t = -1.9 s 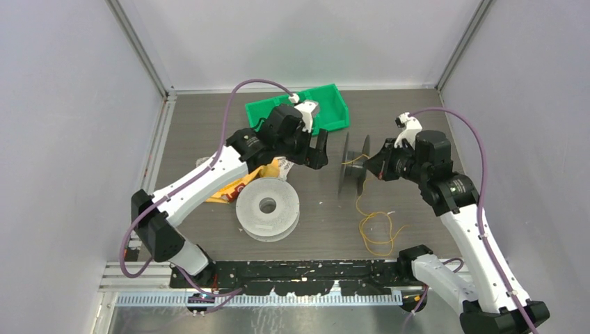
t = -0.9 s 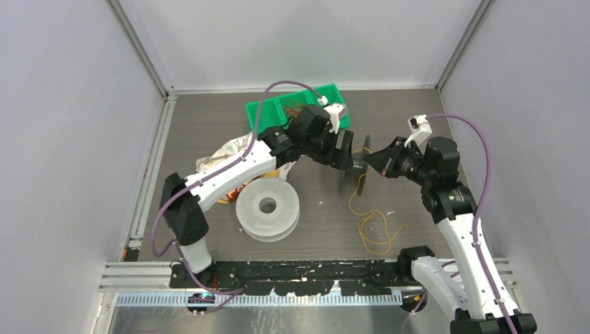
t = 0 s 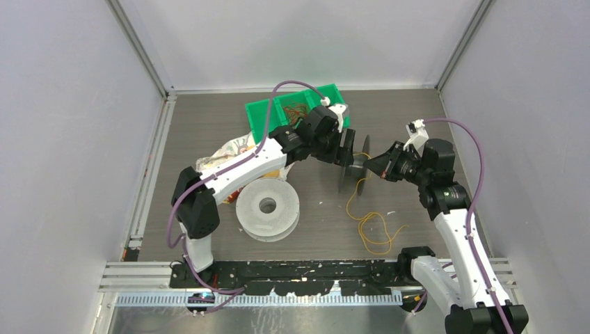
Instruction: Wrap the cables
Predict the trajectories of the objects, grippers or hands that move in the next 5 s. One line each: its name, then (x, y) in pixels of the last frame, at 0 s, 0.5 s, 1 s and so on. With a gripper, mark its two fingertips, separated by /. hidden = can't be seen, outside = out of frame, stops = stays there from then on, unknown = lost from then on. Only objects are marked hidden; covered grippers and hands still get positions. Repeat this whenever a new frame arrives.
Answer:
robot's right gripper: (366, 163)/(366, 163) (367, 164)/(367, 164) (366, 166)/(366, 166) (366, 166)/(366, 166) (366, 167)/(366, 167) (366, 169)/(366, 169) (364, 167)/(364, 167) (363, 157)/(363, 157) (362, 150)/(362, 150) (359, 147)/(359, 147) (357, 147)/(357, 147)

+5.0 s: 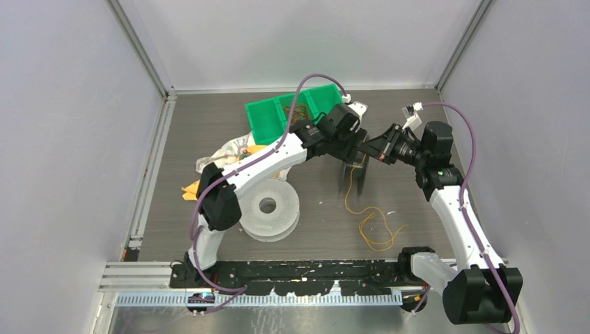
dark grey spool: (355, 165) (355, 165) (350, 166) (350, 169) (344, 170) (327, 120) (312, 101) (300, 104) (298, 110) (288, 118) (289, 138)
thin yellow cable: (372, 208) (372, 208) (371, 209) (370, 209) (366, 211) (337, 182) (316, 166) (304, 161) (306, 161) (317, 160) (337, 147)
robot's left gripper: (339, 149)/(355, 157) (340, 148)/(354, 155) (340, 153)/(350, 159) (345, 161)/(346, 161) (339, 161)/(341, 161) (319, 113)/(320, 114) (289, 83)/(291, 84) (285, 94)/(287, 95) (284, 100)/(285, 100) (277, 105)/(278, 105) (283, 137)/(284, 138)
robot's right gripper: (357, 147)/(357, 147) (357, 150)/(357, 150) (357, 153)/(357, 153) (357, 151)/(357, 151) (359, 153)/(366, 157) (359, 146)/(370, 144) (320, 178)/(333, 164) (297, 176)/(312, 163) (307, 163)/(307, 163) (341, 152)/(341, 152) (386, 108)/(386, 108)

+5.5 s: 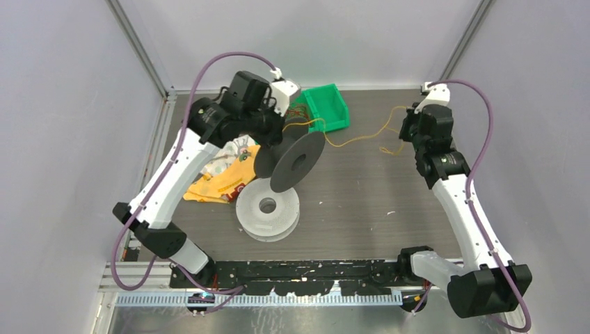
dark grey spool: (289, 158) (281, 99) (275, 110) (278, 128) (274, 106) (264, 86) (259, 96) (276, 109) (299, 136) (307, 157) (307, 157)
thin yellow cable: (355, 135) (323, 127) (337, 130) (347, 133) (332, 140) (307, 152) (303, 169) (311, 173) (316, 154) (331, 141) (335, 144)
robot's left gripper: (279, 138)/(280, 139) (262, 89)/(263, 89) (258, 99)/(259, 99) (258, 141)/(259, 141) (256, 89)/(258, 88) (243, 82)/(244, 81) (238, 93)/(239, 92) (259, 99)/(260, 98) (295, 123)/(296, 123) (300, 142)/(301, 142) (300, 147)/(301, 148)
robot's right gripper: (406, 121)/(406, 121) (358, 166)/(358, 166) (378, 139)/(378, 139) (407, 125)/(407, 125) (371, 150)/(371, 150) (322, 176)/(322, 176) (319, 170)/(319, 170) (316, 159)/(316, 159) (316, 129)/(316, 129) (347, 102)/(347, 102) (350, 124)/(350, 124)

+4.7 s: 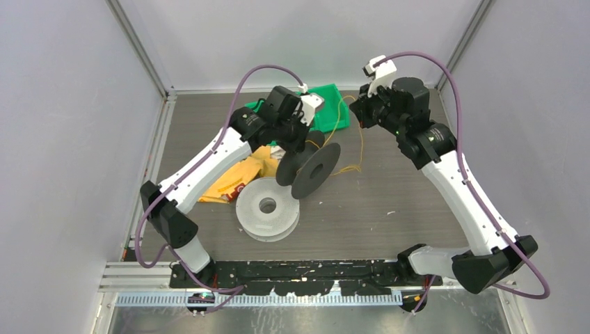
dark grey spool: (308, 164) (306, 150) (304, 132) (294, 115) (288, 104) (286, 96) (281, 87) (280, 85) (280, 85) (275, 81) (256, 72)
thin yellow cable: (340, 137) (330, 150) (320, 152) (301, 151) (293, 146) (295, 135) (289, 123) (286, 119) (286, 119) (285, 120) (289, 116)
robot's left gripper: (302, 147)/(303, 148) (296, 137)/(297, 138) (287, 113)/(288, 113) (272, 106)/(273, 106) (272, 104)/(273, 103) (263, 96)/(264, 95) (257, 88)/(259, 87) (257, 85)/(258, 85) (256, 85)/(257, 85) (254, 86)/(255, 86) (237, 72)/(239, 72)
robot's right gripper: (353, 105)/(353, 105) (348, 138)/(348, 138) (337, 151)/(337, 151) (311, 154)/(311, 154) (300, 154)/(300, 154) (296, 155)/(306, 148) (315, 163)/(335, 154) (300, 186)/(318, 178) (282, 177)/(296, 171) (292, 172)/(292, 172) (323, 169)/(323, 169)

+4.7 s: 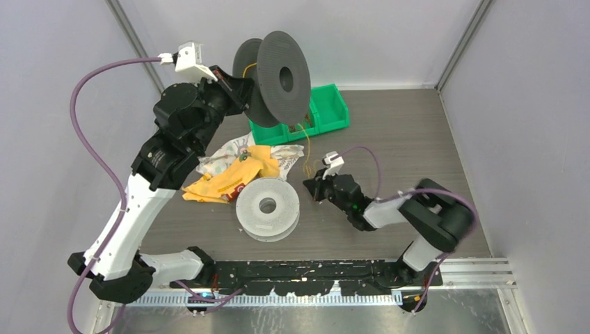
dark grey spool: (272, 79) (243, 68) (212, 65) (244, 85) (268, 114) (287, 150) (292, 173) (297, 162) (295, 129) (274, 110) (270, 116)
thin yellow cable: (285, 120) (288, 113) (263, 109) (278, 132) (296, 138) (308, 137) (314, 143) (317, 138) (301, 128) (275, 123) (274, 132)
robot's left gripper: (249, 79)/(250, 79) (224, 68)/(225, 68) (185, 65)/(187, 65) (223, 71)/(224, 71) (254, 101)/(255, 101) (282, 133)/(283, 134) (286, 157)/(287, 158) (287, 158)/(288, 159) (279, 111)/(281, 112) (251, 104)/(252, 103) (251, 111)/(253, 111)
robot's right gripper: (305, 180)/(305, 180) (339, 175)/(339, 175) (348, 183)/(348, 183) (319, 197)/(319, 197) (334, 152)/(334, 152) (328, 103)/(328, 103) (355, 76)/(355, 76) (353, 110)/(353, 110) (323, 145)/(323, 145) (299, 176)/(299, 176) (283, 177)/(283, 177)

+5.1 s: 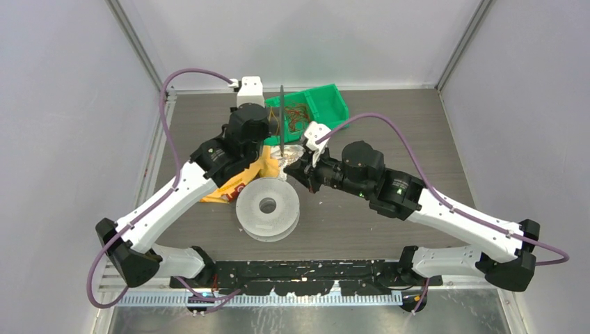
dark grey spool: (272, 120) (289, 152) (299, 162) (299, 173) (295, 167) (291, 153) (292, 151) (292, 149) (287, 132) (288, 135) (292, 156)
thin yellow cable: (277, 136) (295, 146) (303, 153) (306, 161) (307, 159) (301, 143) (301, 141) (300, 140) (288, 135) (286, 138) (295, 152)
robot's left gripper: (257, 114)/(258, 114) (282, 133)/(283, 133) (292, 146)/(293, 147) (292, 155)/(293, 156) (289, 150)/(290, 151) (281, 135)/(283, 136) (281, 133)/(282, 134) (281, 132)/(282, 133) (272, 119)/(273, 119) (275, 122)/(276, 122) (288, 141)/(290, 141)
robot's right gripper: (285, 168)/(285, 168) (305, 137)/(305, 137) (321, 130)/(321, 130) (331, 143)/(336, 136) (332, 148)/(345, 135) (357, 147)/(383, 138) (339, 164)/(354, 160) (340, 161)/(340, 161) (310, 186)/(310, 186) (286, 168)/(286, 168) (289, 164)/(289, 164)

